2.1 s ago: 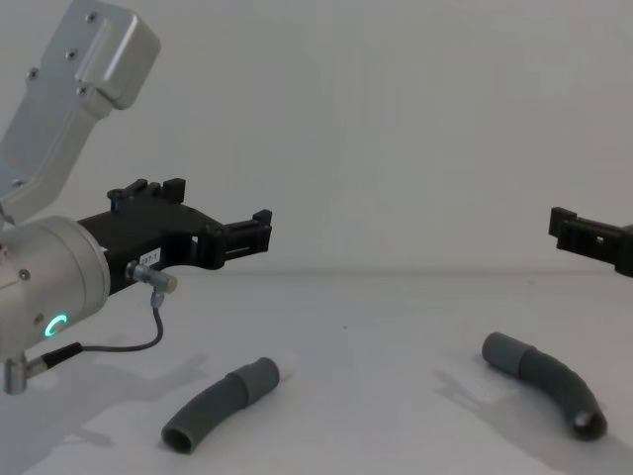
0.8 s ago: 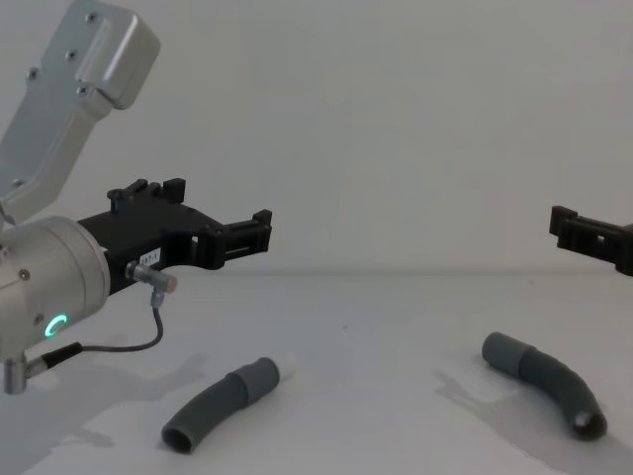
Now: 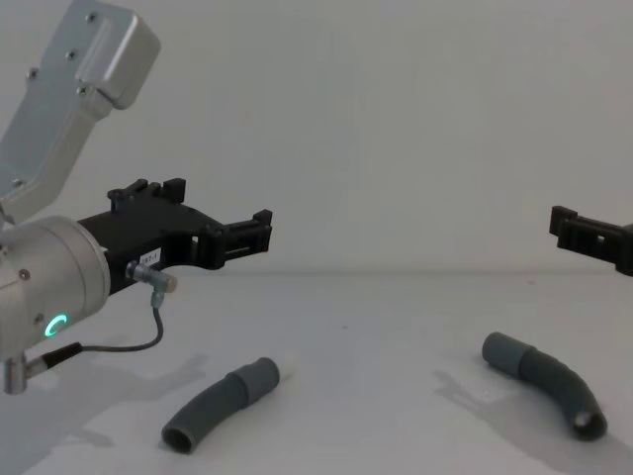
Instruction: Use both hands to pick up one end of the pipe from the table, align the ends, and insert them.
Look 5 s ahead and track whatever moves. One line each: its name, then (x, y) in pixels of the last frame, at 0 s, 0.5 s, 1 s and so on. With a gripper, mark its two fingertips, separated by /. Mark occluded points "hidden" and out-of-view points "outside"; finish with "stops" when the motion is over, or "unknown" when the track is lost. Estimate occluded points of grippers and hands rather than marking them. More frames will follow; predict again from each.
gray hose with white connector: (226, 398) (226, 398) (226, 398) (226, 398) (226, 398) (233, 398) (245, 398) stops
left gripper: (263, 220)/(176, 188) (276, 247)/(195, 209) (288, 298)/(217, 253) (271, 329)/(201, 288) (255, 360)/(184, 323) (255, 370)/(187, 339) (266, 367)/(203, 342) (276, 368)/(220, 346) (295, 355)/(252, 336) (296, 362)/(257, 343) (295, 373)/(258, 354)

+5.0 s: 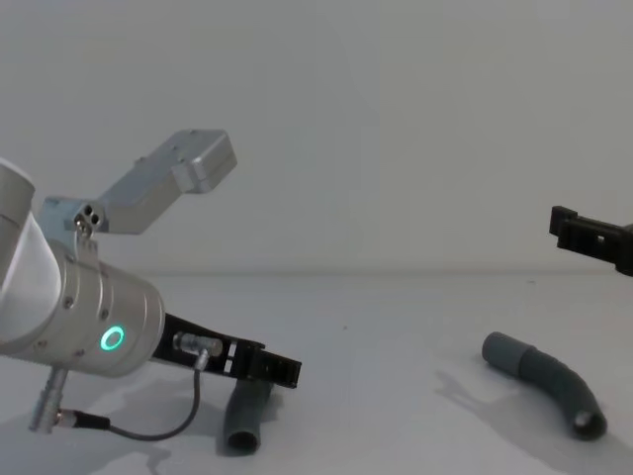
gray hose with white connector: (249, 400) (244, 398) (238, 397) (232, 395) (230, 394) stops
left gripper: (295, 373)/(258, 354) (285, 380)/(251, 362) (275, 386)/(243, 369) (265, 393)/(235, 377) (260, 393)/(235, 378) (255, 393)/(235, 380) stops
right gripper: (560, 219)/(631, 197) (560, 219)/(631, 197) (560, 219)/(631, 197) (560, 219)/(631, 197) (557, 222)/(631, 200) (554, 226)/(631, 202) (540, 268)/(620, 241) (523, 320)/(603, 289) (515, 351)/(594, 319) (513, 369)/(590, 337) (507, 381)/(581, 353)

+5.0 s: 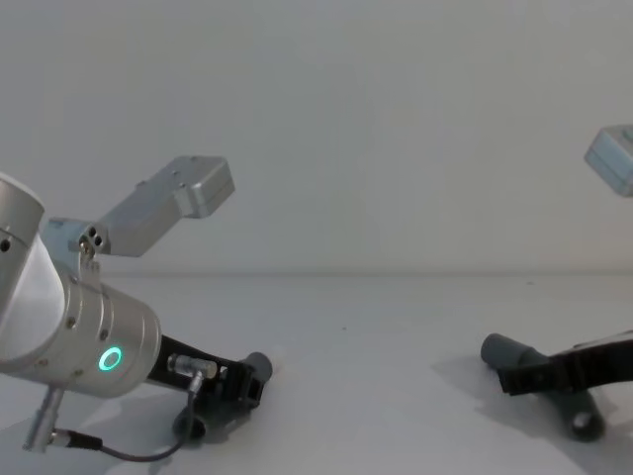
gray hose with white connector: (226, 393) (226, 393) (226, 393) (226, 392) (226, 391) (241, 333) (258, 281) (261, 279) (263, 291) (274, 302) (285, 313)
gray hose with gray socket: (550, 377) (548, 378) (546, 379) (543, 378) (540, 377) (547, 322) (567, 285) (583, 306) (594, 335) (587, 340) (570, 343)
left gripper: (254, 393)/(235, 380) (254, 393)/(235, 380) (254, 393)/(235, 380) (255, 392)/(236, 379) (255, 391)/(236, 378) (269, 334)/(250, 319) (289, 288)/(266, 270) (291, 290)/(267, 267) (291, 306)/(267, 276) (297, 322)/(275, 286) (307, 333)/(286, 296)
right gripper: (507, 381)/(581, 353) (512, 384)/(571, 361) (517, 388)/(561, 368) (524, 384)/(556, 367) (530, 381)/(552, 366) (537, 326)/(562, 310) (561, 293)/(584, 271) (587, 319)/(599, 290) (608, 353)/(609, 314) (608, 361)/(602, 316) (590, 362)/(582, 317)

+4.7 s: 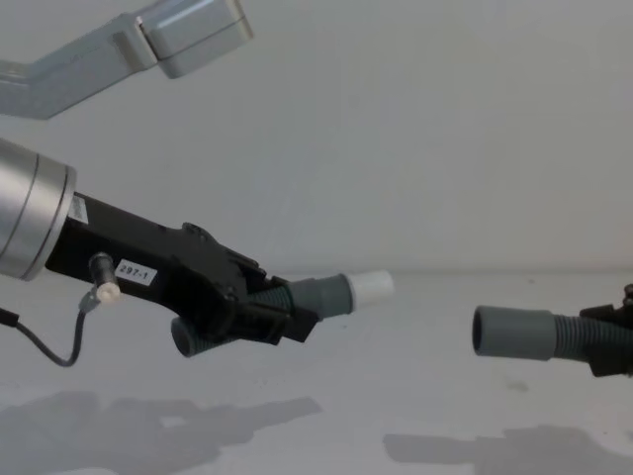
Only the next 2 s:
gray hose with white connector: (280, 306) (289, 318) (295, 328) (304, 337) (318, 344)
gray hose with gray socket: (582, 341) (562, 343) (546, 339) (536, 338) (531, 341)
left gripper: (303, 326)/(280, 289) (311, 338)/(291, 301) (316, 348)/(297, 310) (323, 358)/(306, 320) (335, 365)/(318, 326)
right gripper: (602, 361)/(595, 316) (582, 362)/(573, 318) (562, 356)/(554, 314) (548, 353)/(542, 312) (541, 355)/(535, 315)

